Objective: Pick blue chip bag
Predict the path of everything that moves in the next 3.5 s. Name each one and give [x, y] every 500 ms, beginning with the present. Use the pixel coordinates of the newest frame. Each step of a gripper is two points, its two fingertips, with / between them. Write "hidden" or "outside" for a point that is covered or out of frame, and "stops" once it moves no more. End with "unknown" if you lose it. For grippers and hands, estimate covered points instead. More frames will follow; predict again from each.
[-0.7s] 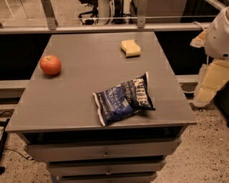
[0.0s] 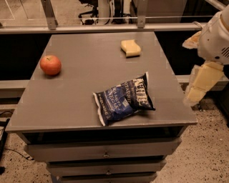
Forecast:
blue chip bag: [124, 99] [124, 99] [124, 99] [123, 100] [122, 101] [121, 93] [120, 86] [120, 80]
robot gripper: [187, 104]/[184, 45] [168, 106]/[167, 54] [150, 107]/[151, 62] [135, 107]/[137, 71] [128, 103]/[129, 82] [128, 94]/[130, 78] [128, 84]/[130, 74] [128, 78]/[130, 71]

